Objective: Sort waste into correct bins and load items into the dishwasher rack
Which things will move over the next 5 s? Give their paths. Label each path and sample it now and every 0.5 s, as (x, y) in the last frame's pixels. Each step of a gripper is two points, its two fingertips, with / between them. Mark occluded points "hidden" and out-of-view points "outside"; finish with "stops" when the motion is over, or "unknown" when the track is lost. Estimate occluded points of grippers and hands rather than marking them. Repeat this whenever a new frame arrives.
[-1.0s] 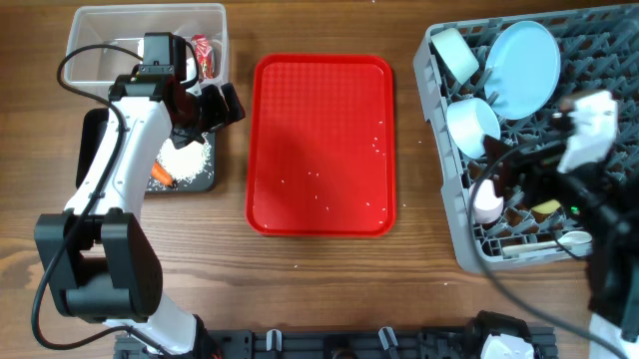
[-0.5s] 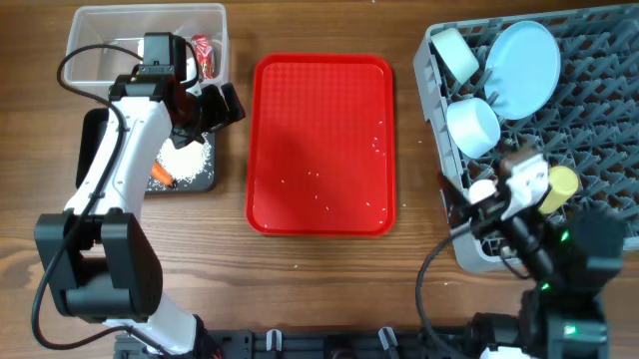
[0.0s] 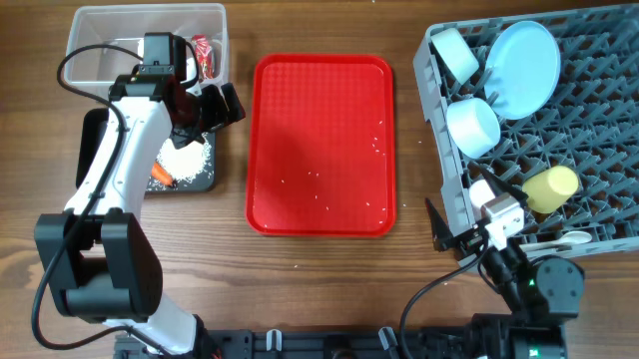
robot's left gripper: (202, 131)/(243, 112) (202, 131)/(243, 112) (202, 131)/(243, 112) (202, 131)/(243, 112) (202, 130)/(243, 111) (196, 76)/(245, 69) (169, 163)/(218, 159) (168, 183)/(217, 182) (170, 188)/(218, 188) stops

